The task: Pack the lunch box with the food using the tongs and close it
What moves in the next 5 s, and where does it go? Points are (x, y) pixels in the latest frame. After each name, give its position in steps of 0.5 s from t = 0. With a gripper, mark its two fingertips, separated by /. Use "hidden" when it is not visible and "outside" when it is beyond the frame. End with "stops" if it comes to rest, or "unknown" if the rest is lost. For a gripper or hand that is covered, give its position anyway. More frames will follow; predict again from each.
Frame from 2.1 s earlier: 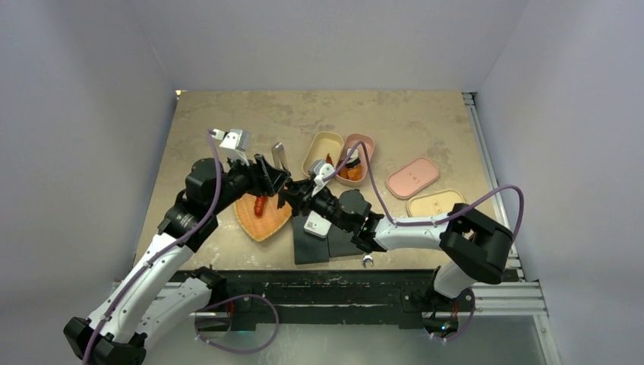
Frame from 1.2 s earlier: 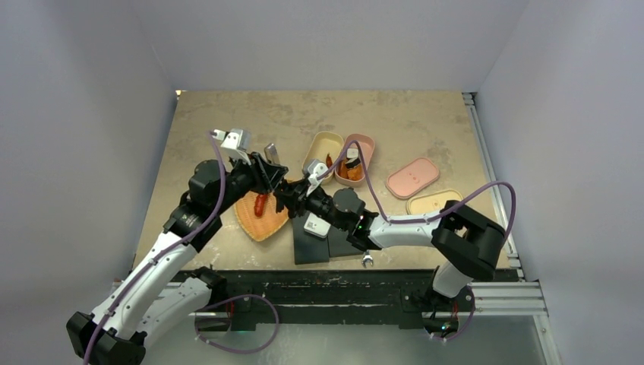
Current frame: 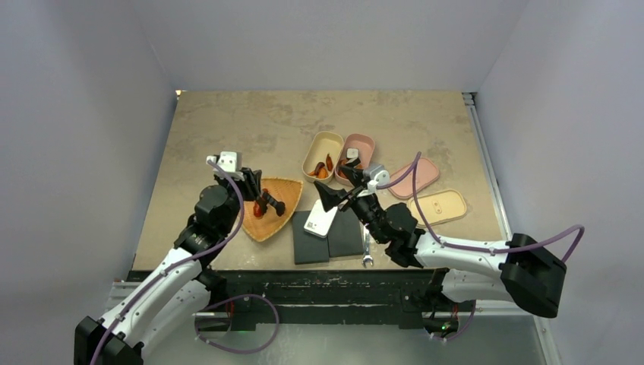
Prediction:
metal tongs with black tips: (262, 195) (262, 198) (261, 201) (261, 201) (262, 197) (264, 186) (266, 177) (265, 179) (263, 180) (261, 182) (257, 184)
robot's left gripper: (248, 169)/(260, 170) (251, 169)/(266, 171) (255, 176)/(268, 178) (257, 181)/(269, 182) (258, 182)/(270, 183) (252, 172)/(275, 174) (251, 171)/(272, 173) (258, 171)/(275, 172) (261, 168)/(271, 169) (261, 169)/(267, 170) (251, 166)/(256, 166)
robot's right gripper: (315, 180)/(339, 165) (319, 180)/(343, 166) (295, 199)/(314, 178) (267, 207)/(282, 185) (259, 204)/(269, 188) (261, 196)/(265, 192) (262, 185)/(266, 180) (262, 186)/(266, 182) (261, 189)/(265, 184) (260, 191)/(265, 185) (277, 187)/(294, 169)

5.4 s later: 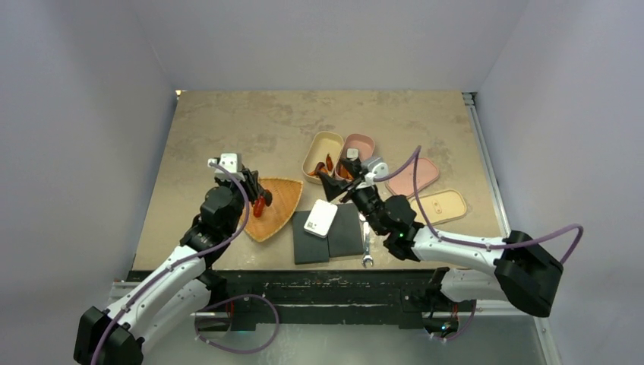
metal tongs with black tips: (254, 187) (253, 188) (252, 193) (248, 193) (243, 190) stops
robot's left gripper: (247, 170)/(256, 170) (248, 171)/(258, 172) (249, 177)/(260, 178) (252, 179)/(258, 180) (242, 180)/(248, 179) (242, 175)/(248, 174) (242, 176)/(248, 175) (239, 179)/(247, 178) stops
robot's right gripper: (319, 170)/(339, 158) (329, 166)/(352, 154) (331, 167)/(354, 155) (331, 166)/(354, 155) (332, 166)/(356, 155) stops

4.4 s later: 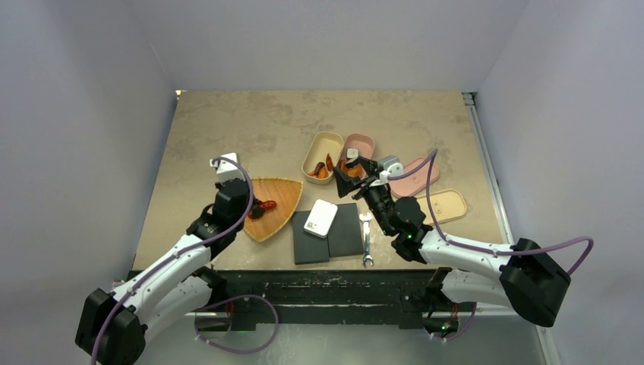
metal tongs with black tips: (243, 196) (240, 193) (240, 193) (243, 194) (246, 190) (252, 187) (255, 187) (255, 185) (256, 182) stops
red sausage: (264, 207) (262, 206) (262, 206) (266, 207) (271, 205) (277, 203) (283, 205) (284, 202) (287, 200) (289, 197) (289, 194)
robot's left gripper: (244, 184)/(249, 183) (240, 183)/(246, 182) (239, 184)/(245, 182) (241, 185)/(247, 183) (245, 181)/(251, 179) (250, 177)/(255, 175) (253, 179)/(258, 177) (251, 174)/(256, 171) (254, 174)/(258, 171) (250, 170)/(254, 166) (248, 170)/(251, 166)
robot's right gripper: (334, 166)/(358, 156) (336, 165)/(360, 156) (337, 166)/(361, 157) (340, 165)/(364, 156) (343, 165)/(367, 157) (353, 162)/(378, 156) (356, 165)/(381, 159) stops

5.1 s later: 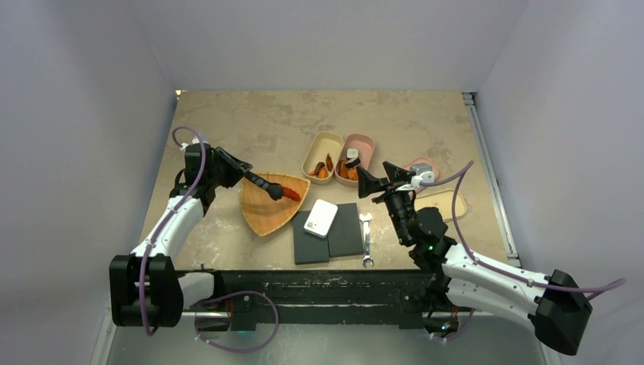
metal tongs with black tips: (253, 177) (252, 169) (256, 156) (276, 136) (293, 129) (297, 127) (297, 127) (293, 124) (273, 136) (254, 152) (259, 154)
red sausage: (289, 194) (289, 182) (293, 166) (312, 147) (327, 140) (329, 141) (328, 143) stops
robot's left gripper: (247, 169)/(251, 165) (245, 161)/(247, 157) (247, 147)/(249, 143) (272, 128)/(275, 124) (290, 120)/(293, 117) (293, 118)/(297, 115) (293, 120)/(297, 116) (290, 119)/(295, 115) (249, 116)/(253, 112) (245, 147)/(250, 140) (240, 158)/(246, 146)

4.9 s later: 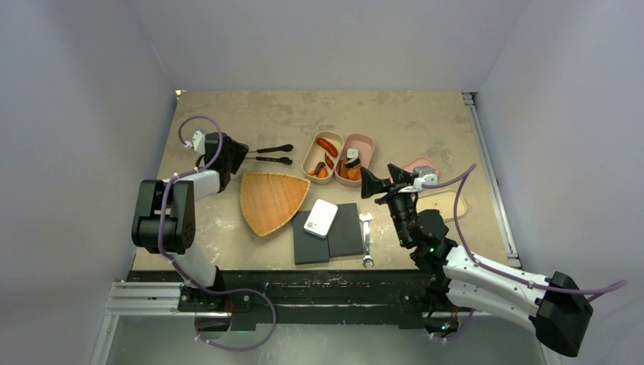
pink patterned lunch box lid: (413, 177) (413, 177) (413, 177) (413, 177) (413, 177) (413, 177) (412, 177) (408, 173) (392, 163) (364, 161) (352, 160)
robot's left gripper: (240, 158)/(246, 146) (227, 143)/(240, 131) (262, 131)/(281, 131) (249, 135)/(269, 138) (252, 135)/(272, 138) (251, 135)/(271, 138) (251, 135)/(271, 138) (251, 135)/(271, 138) (268, 140)/(286, 144) (313, 156)/(324, 163) (335, 177)/(339, 180)
robot's right gripper: (363, 166)/(389, 163) (362, 167)/(388, 164) (375, 164)/(399, 168) (414, 158)/(430, 170) (425, 166)/(435, 174) (425, 175)/(433, 182) (426, 178)/(432, 184) (426, 180)/(426, 180) (417, 160)/(418, 160) (378, 154)/(378, 154) (365, 155)/(365, 155)

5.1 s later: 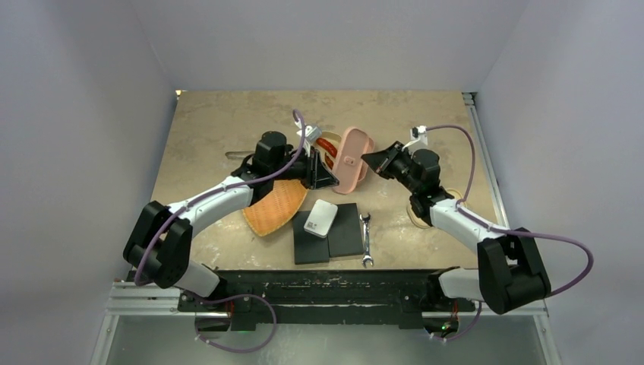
pink patterned lunch box lid: (349, 160) (336, 156) hidden hidden hidden hidden hidden (326, 173) (325, 160) (317, 153) (309, 161)
robot's left gripper: (337, 180)/(339, 182) (325, 176)/(327, 178) (307, 175)/(310, 176) (301, 175)/(305, 177) (300, 173)/(304, 175) (303, 174)/(307, 176) (309, 180)/(313, 183) (317, 183)/(333, 196) (294, 170)/(309, 172) (289, 161)/(296, 167) (310, 182)/(310, 186)
robot's right gripper: (364, 155)/(364, 155) (358, 152)/(366, 157) (313, 128)/(326, 134) (300, 147)/(317, 153) (302, 150)/(314, 154) (304, 155)/(313, 159) (311, 162)/(312, 162) (326, 166)/(327, 166) (329, 157)/(329, 157) (328, 154)/(328, 154) (321, 163)/(320, 162)

